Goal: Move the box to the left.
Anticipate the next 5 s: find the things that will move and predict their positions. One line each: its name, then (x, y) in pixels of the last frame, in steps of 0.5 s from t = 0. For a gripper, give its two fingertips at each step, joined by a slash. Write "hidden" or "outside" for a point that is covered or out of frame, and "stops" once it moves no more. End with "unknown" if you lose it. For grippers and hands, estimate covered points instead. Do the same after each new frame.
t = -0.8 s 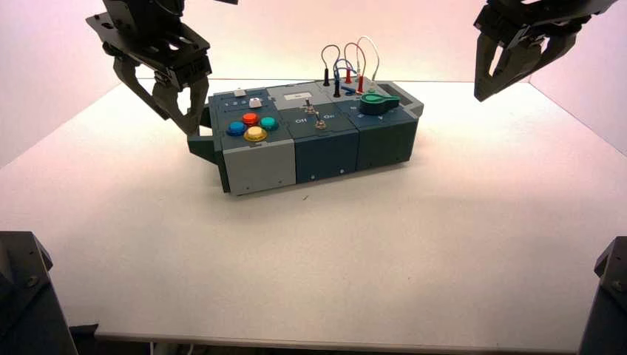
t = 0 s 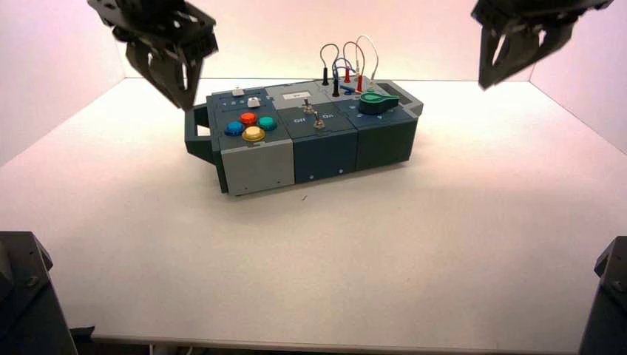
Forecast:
control box with buttons and wires: (304, 133) (304, 133) (304, 133) (304, 133) (294, 134) (273, 135) (243, 137) (232, 138) stops
robot's left gripper: (168, 102)/(186, 113) (181, 111)/(183, 112) (187, 122)/(187, 122) (201, 128)/(201, 128) (193, 129)/(193, 129) (170, 127)/(170, 127) (138, 126)/(138, 126) (126, 121)/(127, 121) (90, 60)/(128, 67) outside (87, 7)/(160, 25)
robot's right gripper: (486, 84)/(509, 78) (468, 89)/(470, 89) (439, 114)/(441, 114) (427, 115)/(430, 115) (418, 116)/(420, 115) (397, 118)/(399, 118) (367, 118)/(369, 118) (357, 120)/(359, 120) (382, 81)/(384, 80) (359, 5)/outside (381, 21)/(430, 6)

